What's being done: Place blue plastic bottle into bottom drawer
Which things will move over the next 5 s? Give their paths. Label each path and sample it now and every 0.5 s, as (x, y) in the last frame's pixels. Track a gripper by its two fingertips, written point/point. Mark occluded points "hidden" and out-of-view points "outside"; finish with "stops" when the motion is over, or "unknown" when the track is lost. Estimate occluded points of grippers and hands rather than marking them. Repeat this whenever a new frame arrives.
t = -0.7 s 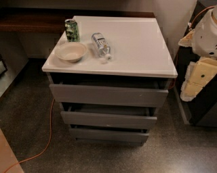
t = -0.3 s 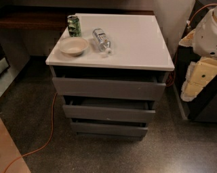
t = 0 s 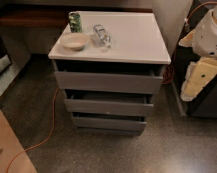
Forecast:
robot gripper: (179, 44)/(185, 99) (178, 49)/(184, 104) (171, 60)/(179, 112) (158, 72)/(169, 122) (143, 85)/(154, 128) (133, 95)/(145, 133) (132, 99)/(143, 136) (133, 110)/(144, 146) (131, 118)/(141, 152) (129, 124)/(138, 155) (128, 126)/(135, 155)

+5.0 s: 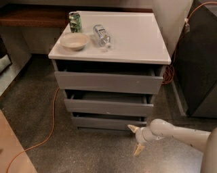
gray drawer: (109, 121) (109, 121) (109, 121) (109, 121) (109, 121) (109, 121) (108, 122) (108, 123) (108, 124) (108, 125) (108, 127)
robot gripper: (128, 126)/(135, 155) (127, 124)/(132, 151) (126, 122)/(129, 147) (125, 119)/(125, 143) (123, 117)/(123, 140) (122, 118)/(120, 135) (121, 119)/(120, 130) (121, 120)/(120, 128) (120, 122)/(120, 129) (122, 123)/(121, 128) (125, 124)/(125, 126)

